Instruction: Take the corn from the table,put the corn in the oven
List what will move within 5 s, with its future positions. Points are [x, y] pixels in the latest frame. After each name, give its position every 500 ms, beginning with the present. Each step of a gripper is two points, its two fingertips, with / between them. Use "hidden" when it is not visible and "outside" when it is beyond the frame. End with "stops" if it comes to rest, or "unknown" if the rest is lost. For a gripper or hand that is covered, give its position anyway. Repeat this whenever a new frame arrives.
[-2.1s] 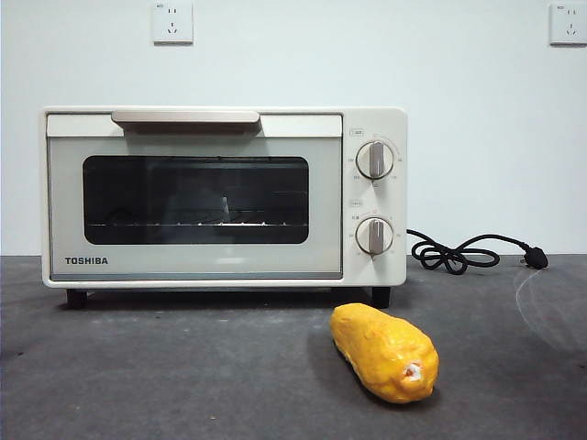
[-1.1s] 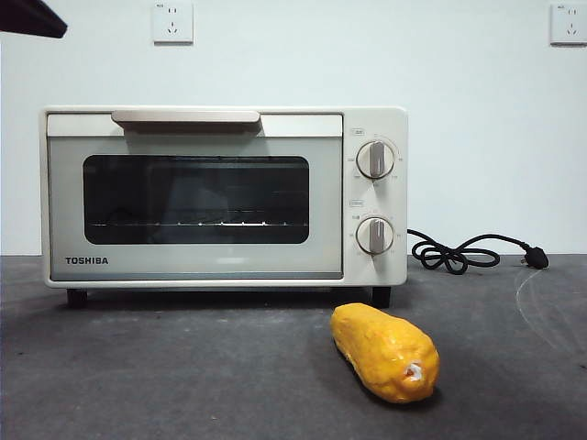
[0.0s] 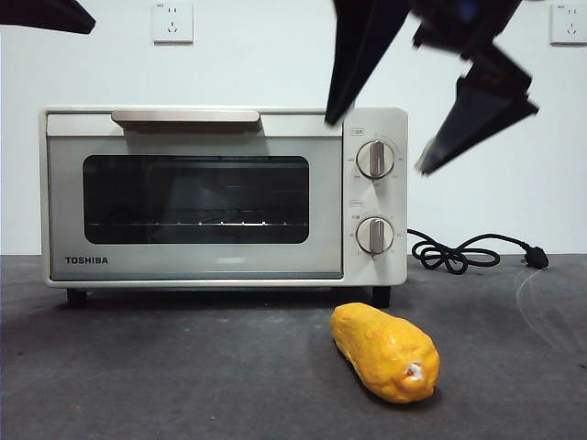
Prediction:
yellow corn cob: [384, 353] [384, 353] [384, 339] [374, 221] [354, 8] [383, 2] [387, 4] [387, 4] [386, 4] [383, 2] [309, 18]
oven door with glass window: [195, 195] [195, 195] [195, 195] [195, 195] [195, 195] [195, 195] [195, 195] [195, 195] [189, 197] [182, 242] [179, 302]
left gripper: [89, 32]/[94, 23] [91, 43]/[96, 34] [96, 54]/[101, 45] [113, 33]/[118, 26] [147, 22]/[152, 19] [158, 98]/[164, 93] [146, 110]/[152, 107] [152, 114]/[158, 110] [158, 125]/[165, 120] [145, 160]/[154, 155] outside
right gripper: [331, 124]/[423, 171] [322, 263]/[418, 283] [331, 321]/[399, 313] [335, 268]/[382, 258] outside outside outside outside outside outside outside

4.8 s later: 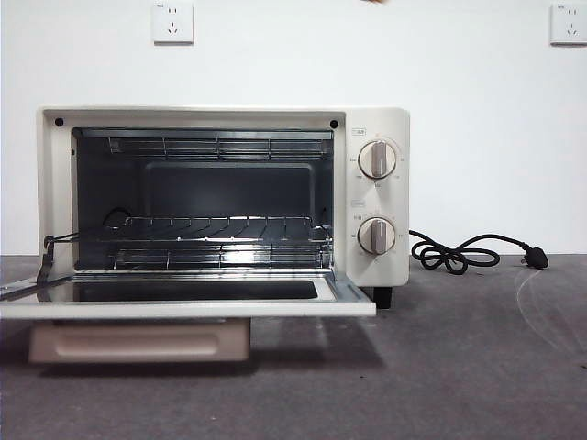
yellow corn cob: [373, 0] [199, 48] [155, 124] [206, 180] [234, 205] [225, 212] stops
right gripper: outside [101, 44]/[150, 48] [131, 114]/[162, 108] [186, 181]/[203, 168] [214, 208]/[234, 187] [185, 199]/[217, 159] [175, 125]/[217, 80] outside [408, 12]/[422, 13] [423, 0]/[430, 1] [438, 5]/[448, 8]

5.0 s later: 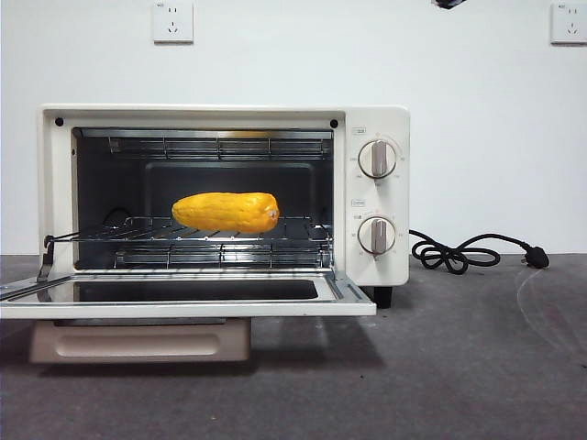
yellow corn cob: [226, 213] [226, 213] [228, 210] [237, 205] stops
oven door with glass window: [179, 302] [179, 302] [180, 289] [195, 197] stops
left gripper: outside outside outside [48, 177]/[53, 171] [61, 140]/[68, 136] [51, 151]/[57, 146] [46, 117]/[52, 112] [28, 8]/[35, 5] outside outside outside
right gripper: [438, 5]/[449, 8] [437, 5]/[448, 8] [437, 5]/[448, 8] [437, 5]/[448, 8] [437, 5]/[448, 8] [437, 5]/[448, 8] [437, 5]/[448, 8] [436, 4]/[446, 8] [431, 3]/[440, 6] [433, 11]/[443, 15] [441, 24]/[451, 29]

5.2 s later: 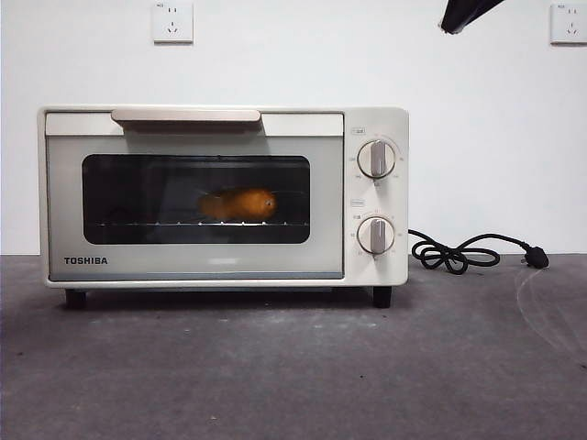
right gripper: [443, 28]/[454, 33] [427, 18]/[438, 23] [423, 16]/[433, 20] [423, 16]/[433, 21] [424, 16]/[434, 21] [424, 16]/[434, 21] [426, 18]/[436, 22] [431, 20]/[442, 24] [503, 17]/[511, 21] [567, 15]/[573, 19] outside

